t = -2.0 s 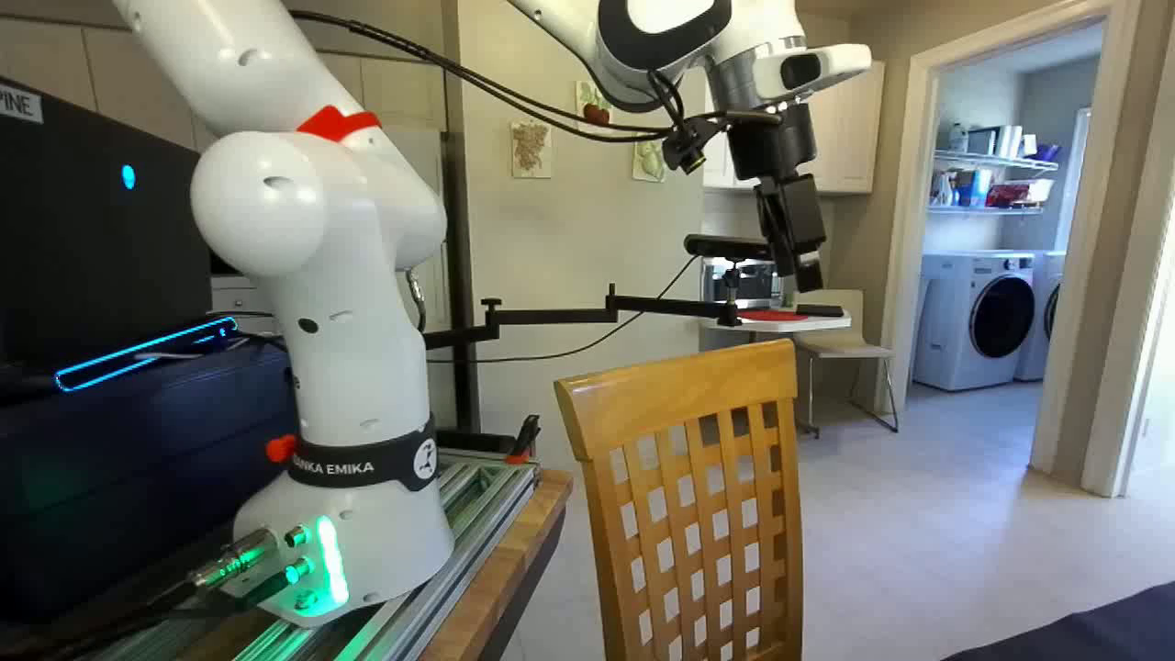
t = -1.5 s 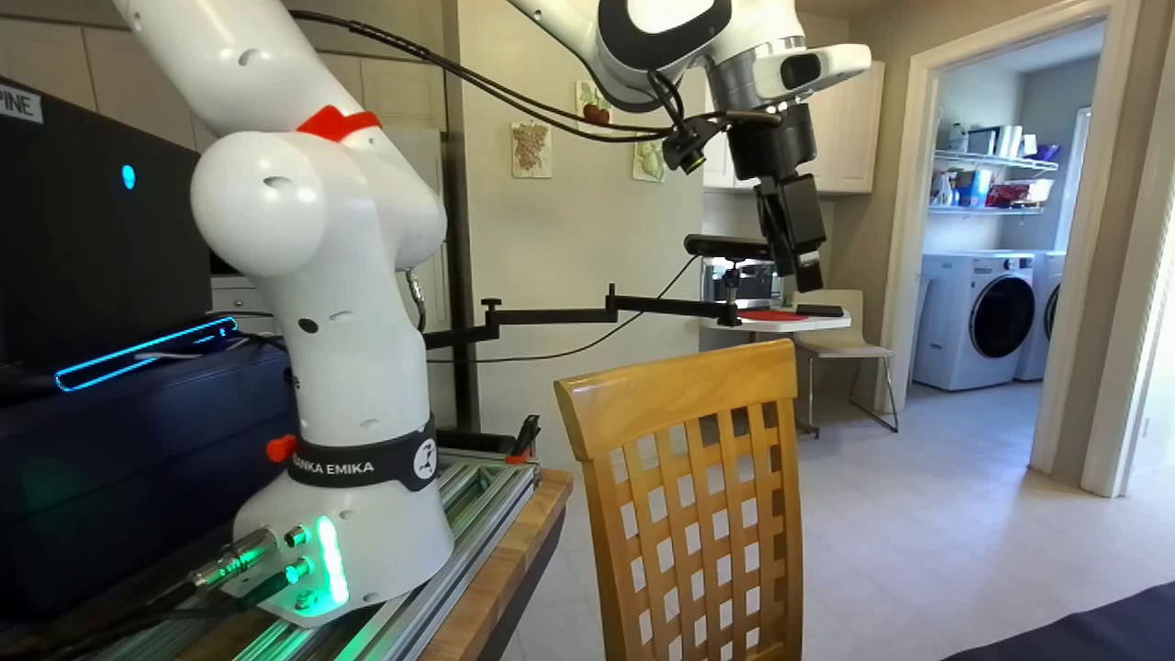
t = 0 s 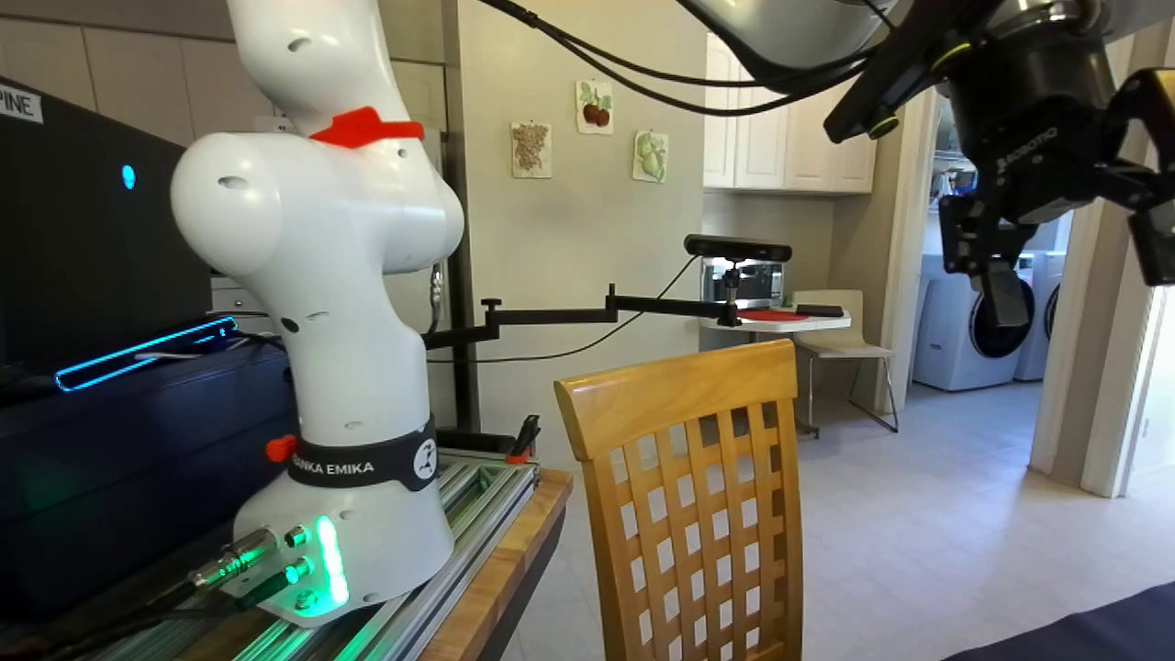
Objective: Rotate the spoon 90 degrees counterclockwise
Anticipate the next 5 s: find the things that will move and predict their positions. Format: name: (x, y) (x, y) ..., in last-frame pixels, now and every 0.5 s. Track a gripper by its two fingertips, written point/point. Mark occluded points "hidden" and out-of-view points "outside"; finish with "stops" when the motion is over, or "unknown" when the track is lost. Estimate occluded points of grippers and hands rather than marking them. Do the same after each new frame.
gripper: (1173, 284)/(1018, 324) outside/(1063, 334) outside/(1108, 376) outside outside outside outside outside outside outside outside

